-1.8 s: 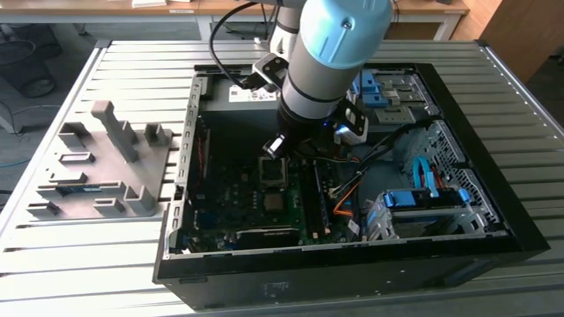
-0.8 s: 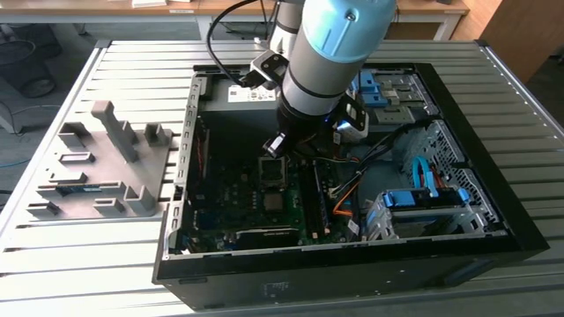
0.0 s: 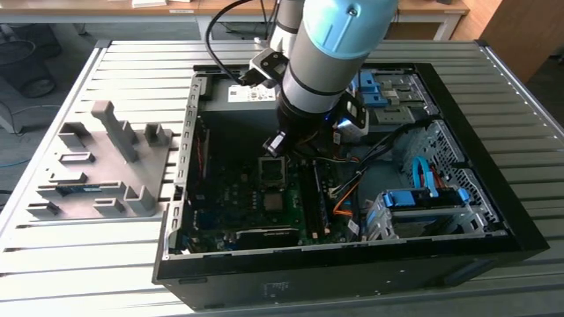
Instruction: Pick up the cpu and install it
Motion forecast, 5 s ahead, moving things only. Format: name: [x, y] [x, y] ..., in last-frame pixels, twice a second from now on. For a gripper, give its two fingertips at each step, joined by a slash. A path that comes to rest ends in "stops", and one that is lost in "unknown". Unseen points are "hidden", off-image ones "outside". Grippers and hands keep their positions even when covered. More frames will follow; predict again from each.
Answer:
metal CPU socket retention plate: [272, 173] [272, 173] [272, 173] [272, 174] [272, 174] [272, 175] [272, 175] [272, 178] [273, 186] [273, 201] [273, 203]
gripper: [285, 149]/[285, 149] [285, 147]/[285, 148] [285, 147]/[285, 147] [285, 146]/[285, 146] [285, 148]/[285, 148] [285, 150]/[285, 150] [285, 153]/[285, 153] [286, 160]/[286, 160] [287, 169]/[287, 169] [287, 176]/[287, 176] [287, 179]/[287, 179]

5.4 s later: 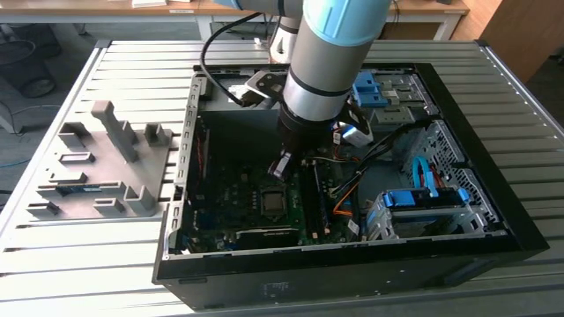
gripper: [287, 180]/[287, 180] [287, 176]/[287, 176] [287, 168]/[287, 168] [287, 164]/[287, 165] [287, 166]/[287, 166] [292, 165]/[292, 165] [294, 165]/[294, 165] [297, 164]/[297, 164] [296, 159]/[296, 159] stops

